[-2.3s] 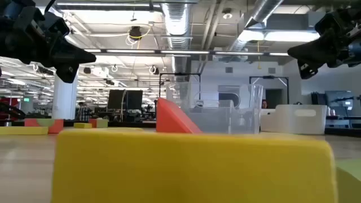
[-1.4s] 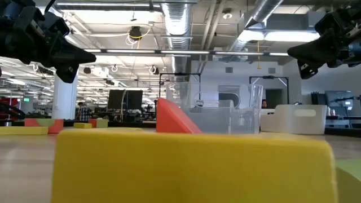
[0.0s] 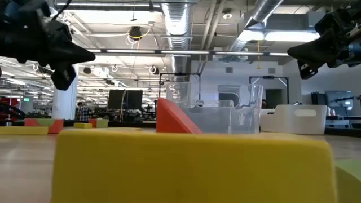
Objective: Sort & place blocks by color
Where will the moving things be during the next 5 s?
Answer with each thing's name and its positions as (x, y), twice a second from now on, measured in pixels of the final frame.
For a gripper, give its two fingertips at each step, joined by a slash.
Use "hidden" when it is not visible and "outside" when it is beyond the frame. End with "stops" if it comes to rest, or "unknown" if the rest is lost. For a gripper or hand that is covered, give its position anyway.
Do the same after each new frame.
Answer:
red arch block: (44, 126) (44, 126) (44, 126) (44, 126) (44, 126) (44, 126) (44, 126) (42, 126) (63, 113) (120, 77) (175, 49)
robot's left gripper: (96, 60)/(96, 60) (101, 33)/(101, 33) (120, 48)/(121, 47) (110, 51)/(111, 47) (76, 83)/(77, 77) (57, 114)/(54, 116) (61, 128)/(55, 131) (46, 133)/(41, 135) (70, 125)/(68, 125) (132, 64)/(134, 60) (184, 52)/(187, 45)
robot's right gripper: (290, 55)/(289, 56) (284, 45)/(283, 46) (276, 26)/(275, 27) (249, 15)/(248, 19) (225, 26)/(225, 37) (218, 38)/(218, 49) (218, 35)/(218, 48) (218, 35)/(218, 48) (218, 36)/(218, 49) (226, 30)/(226, 44) outside/(248, 19)

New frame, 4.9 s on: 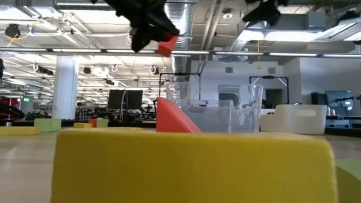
red arch block: (167, 44) (207, 69) (206, 90) (205, 111) (204, 127) stops
robot's left gripper: (176, 45)/(179, 38) (212, 73)/(217, 65) (214, 93)/(220, 87) (212, 87)/(221, 74) (140, 49)/(136, 37) (49, 35)/(28, 11) (72, 53)/(61, 31) (118, 56)/(119, 31) (126, 55)/(131, 30) (127, 56)/(131, 31) (135, 50)/(137, 25)
robot's right gripper: (246, 1)/(243, 21) outside/(254, 15) outside/(256, 14) outside/(257, 13) outside/(251, 1) outside outside outside outside outside (331, 77)/(341, 81)

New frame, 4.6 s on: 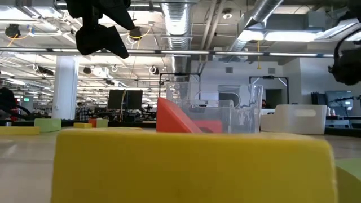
green cube block: hidden (327, 75) (297, 80) (293, 99) hidden hidden hidden hidden hidden hidden hidden
robot's left gripper: (127, 56)/(131, 31) (144, 43)/(146, 18) (150, 50)/(159, 37) (119, 69)/(130, 65) (113, 73)/(122, 70) (112, 73)/(122, 72) (94, 82)/(106, 82) (67, 103)/(79, 106) (47, 120)/(64, 121) (41, 122)/(59, 121) (25, 117)/(27, 114)
robot's right gripper: outside (317, 70)/(327, 74) (289, 76)/(297, 77) (282, 101)/(289, 101) (279, 103)/(292, 103) (263, 71)/(275, 77) (258, 55)/(267, 65) (247, 56)/(255, 67) (248, 57)/(256, 68) (246, 58)/(255, 69) (244, 55)/(252, 67)

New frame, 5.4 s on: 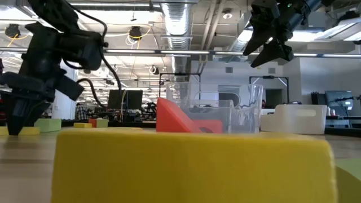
long flat yellow block: (18, 131) (18, 131) (43, 109) (157, 58) (187, 80) (197, 96) hidden hidden hidden hidden hidden
robot's left gripper: (19, 134)/(11, 136) (22, 133)/(17, 133) (57, 110)/(54, 107) (161, 56)/(162, 54) (187, 80)/(189, 78) (197, 91)/(200, 89) (193, 95)/(199, 91) (173, 76)/(180, 72) (125, 79)/(132, 78) (101, 97)/(114, 97) (95, 115)/(107, 117)
robot's right gripper: (244, 56)/(252, 67) (244, 56)/(252, 67) (245, 55)/(253, 67) (249, 50)/(257, 65) (244, 48)/(254, 62) stops

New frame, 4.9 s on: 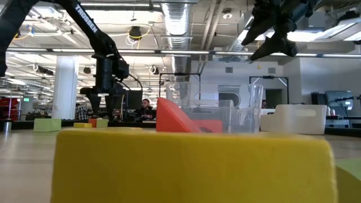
red rectangular block: (95, 123) (95, 123) (110, 105) (125, 86) (143, 71) (170, 67) (194, 67) (202, 81) hidden hidden hidden
robot's left gripper: (96, 114)/(108, 115) (97, 120)/(109, 122) (95, 124)/(101, 124) (106, 109)/(110, 109) (147, 67)/(150, 63) (191, 35)/(194, 28) (197, 76)/(198, 70) (201, 89)/(204, 80) (184, 71)/(188, 58) (115, 58)/(110, 39) outside
robot's right gripper: (243, 46)/(252, 60) (244, 44)/(253, 60) (246, 41)/(255, 58) (246, 41)/(255, 58) (242, 45)/(251, 59) (240, 44)/(249, 58) (240, 44)/(248, 57) (241, 46)/(249, 58) (241, 46)/(249, 58) (242, 46)/(249, 59) (242, 20)/(246, 41)

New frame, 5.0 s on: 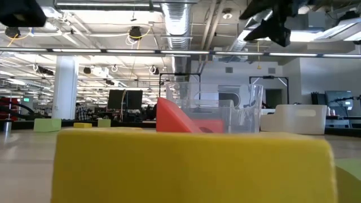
robot's left gripper: outside outside outside outside outside outside outside outside outside outside (51, 61)/(19, 55)
robot's right gripper: (242, 20)/(246, 41) outside outside outside outside outside outside outside outside outside outside

